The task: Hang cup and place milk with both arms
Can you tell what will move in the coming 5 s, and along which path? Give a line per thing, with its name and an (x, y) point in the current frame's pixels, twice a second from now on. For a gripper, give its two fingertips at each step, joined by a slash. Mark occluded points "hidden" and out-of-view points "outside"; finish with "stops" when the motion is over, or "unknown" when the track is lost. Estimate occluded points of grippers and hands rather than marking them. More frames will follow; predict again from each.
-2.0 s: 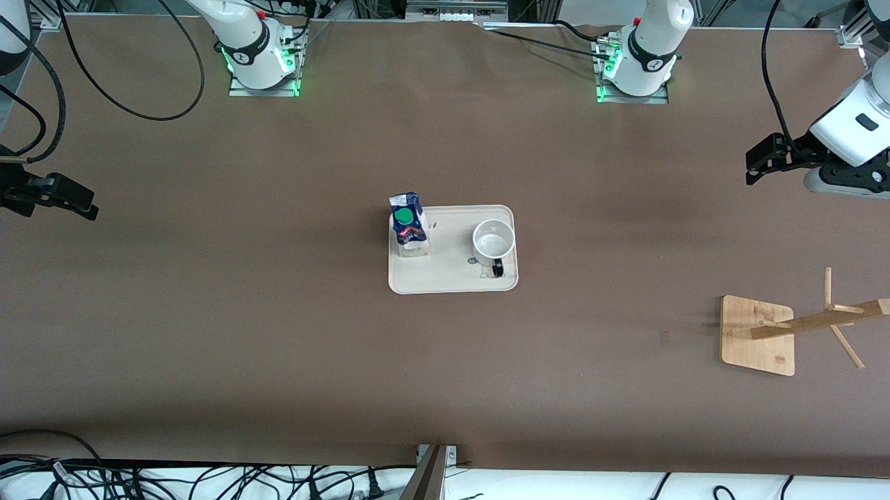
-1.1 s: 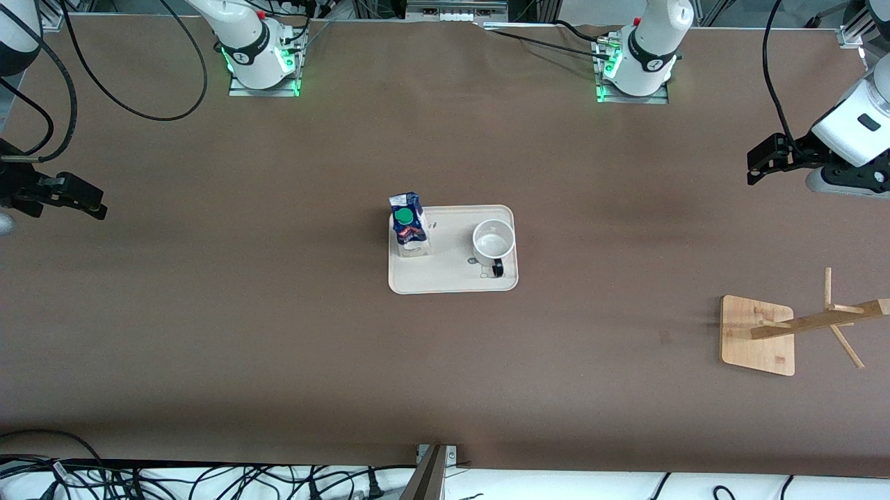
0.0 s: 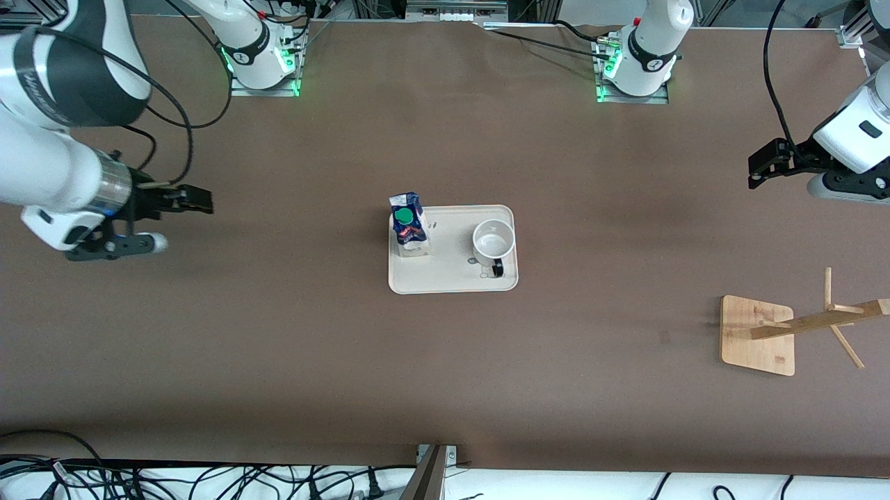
blue and white milk carton: (409, 224) (409, 224) (409, 224) (409, 224) (409, 224) (409, 224) (409, 224) (409, 224) (409, 224) (378, 205) (256, 196)
robot's left gripper: (752, 185)/(811, 191) (752, 186)/(811, 193) (752, 186)/(811, 193) (752, 186)/(810, 192) (752, 186)/(810, 192) (750, 183)/(809, 190) (750, 183)/(808, 190) (748, 192)/(805, 198) (744, 197)/(800, 204) (716, 199)/(768, 201) (618, 220)/(665, 214)
robot's right gripper: (159, 214)/(208, 209) (229, 232)/(272, 225) (290, 219)/(334, 216) (347, 216)/(389, 216) (369, 211)/(411, 209) (390, 216)/(431, 213) (385, 219)/(425, 215) (390, 218)/(419, 216) (396, 218)/(413, 217) (387, 198)/(406, 197) (214, 174)/(236, 177)

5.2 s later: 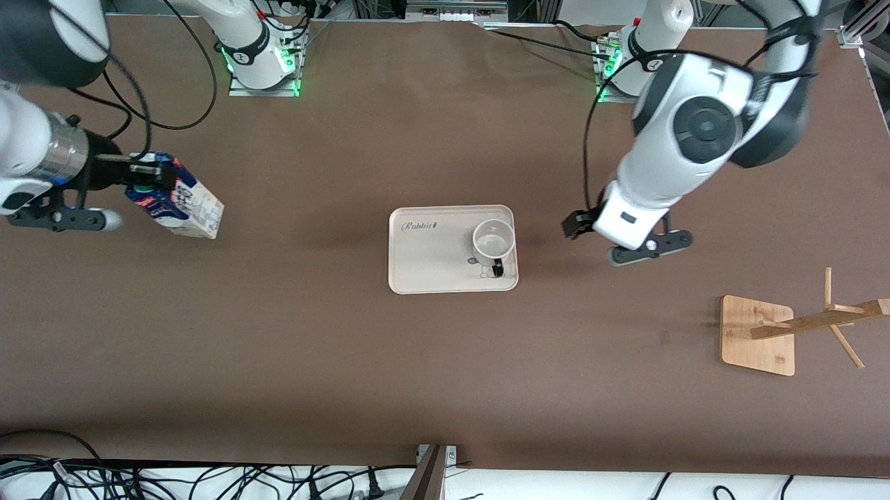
blue and white milk carton: (177, 197) (173, 213) (178, 231) (192, 242) (203, 244) stops
white smiley mug with black handle: (494, 243) (494, 243) (494, 243) (494, 243) (489, 256) (595, 261) (701, 266) (778, 269) (810, 269) (835, 269) (839, 318)
robot's left gripper: (573, 233)/(617, 222) (479, 247)/(515, 230) (468, 244)/(496, 236) (476, 244)/(479, 244) (468, 259)/(471, 258) (601, 273)/(604, 273) (711, 285)/(715, 285) (764, 266)/(767, 265) (785, 268)/(788, 268) (819, 267)/(822, 267) (803, 271)/(818, 270)
robot's right gripper: (153, 183)/(175, 184) (150, 204)/(171, 207) (158, 223)/(177, 224) (172, 233)/(191, 235) (172, 233)/(200, 235) (162, 231)/(202, 234) (111, 202)/(155, 205) (21, 184)/(80, 179) (9, 204)/(71, 194) (14, 197)/(69, 195) (20, 187)/(77, 204)

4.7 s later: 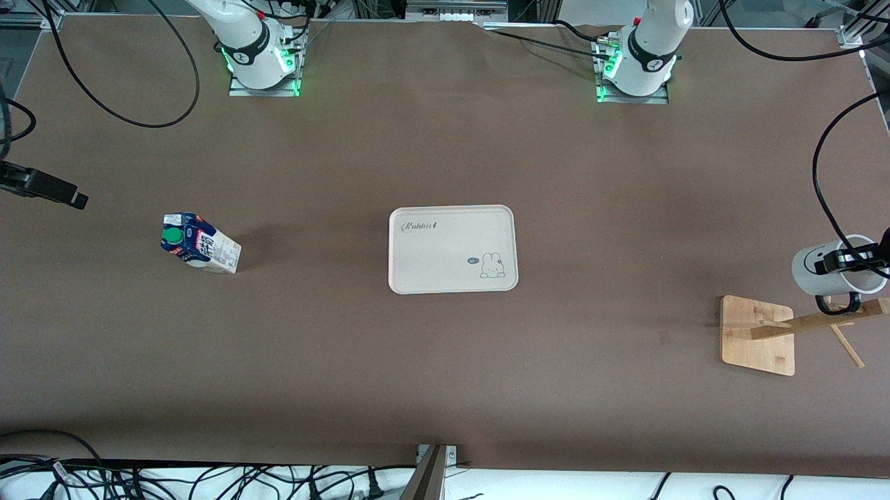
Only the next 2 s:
white smiley mug with black handle: (837, 269) (838, 339) (812, 308) (814, 316) (815, 322)
robot's left gripper: (817, 269)/(821, 269) (788, 272)/(815, 268) (758, 251)/(813, 251) (753, 233)/(811, 239) (745, 186)/(802, 191)
robot's right gripper: (30, 191)/(82, 203) (15, 187)/(74, 200) (16, 195)/(78, 202) (33, 183)/(95, 186) (46, 186)/(105, 187)

